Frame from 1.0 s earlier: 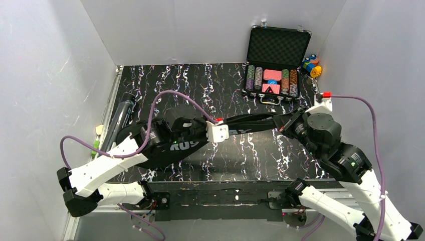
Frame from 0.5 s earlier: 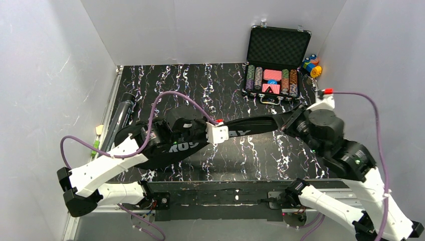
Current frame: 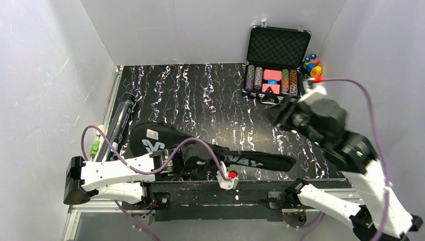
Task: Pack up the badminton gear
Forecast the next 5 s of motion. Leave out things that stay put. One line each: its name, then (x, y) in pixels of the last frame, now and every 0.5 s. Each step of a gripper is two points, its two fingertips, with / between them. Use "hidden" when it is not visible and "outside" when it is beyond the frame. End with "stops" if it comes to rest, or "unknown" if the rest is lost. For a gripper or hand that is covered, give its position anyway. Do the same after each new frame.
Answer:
black Crossway racket bag: (203, 151) (203, 149) (203, 149) (203, 149) (203, 149) (203, 149) (203, 149) (201, 149) (196, 149) (190, 148) (188, 148)
left gripper: (223, 150)/(227, 154) (221, 149)/(226, 151) (221, 148)/(226, 151) (221, 148)/(226, 151) (221, 148)/(226, 151) (221, 148)/(226, 151) (221, 148)/(226, 151) (219, 148)/(224, 151) (216, 147)/(220, 149) (213, 145)/(217, 148) (211, 144)/(216, 147)
right gripper: (265, 111)/(271, 125) (242, 139)/(243, 142) (237, 145)/(238, 147) (234, 148)/(236, 150) (234, 149)/(235, 151) (233, 150)/(234, 152) (234, 150)/(235, 152) (242, 144)/(244, 146) (251, 142)/(253, 144) (267, 139)/(268, 141) (282, 141)/(283, 143)

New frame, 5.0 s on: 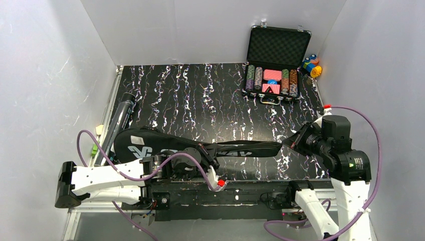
black Crossway racket bag: (188, 148) (197, 147) (213, 137) (219, 135) stops
left gripper: (211, 144)/(216, 147) (224, 146)/(229, 148) (258, 130)/(262, 133) (241, 118)/(247, 116) (194, 98)/(205, 88) (158, 119)/(159, 100) (155, 122)/(152, 102) (157, 126)/(153, 107) (158, 131)/(153, 115) (161, 130)/(156, 115) (165, 127)/(162, 111)
right gripper: (282, 141)/(283, 143) (282, 138)/(290, 145) (290, 137)/(296, 146) (285, 132)/(293, 141) (281, 122)/(288, 130) (275, 111)/(282, 118) (278, 121)/(286, 128) (281, 123)/(289, 130) (279, 130)/(289, 136) (278, 130)/(289, 135) (279, 123)/(290, 128)

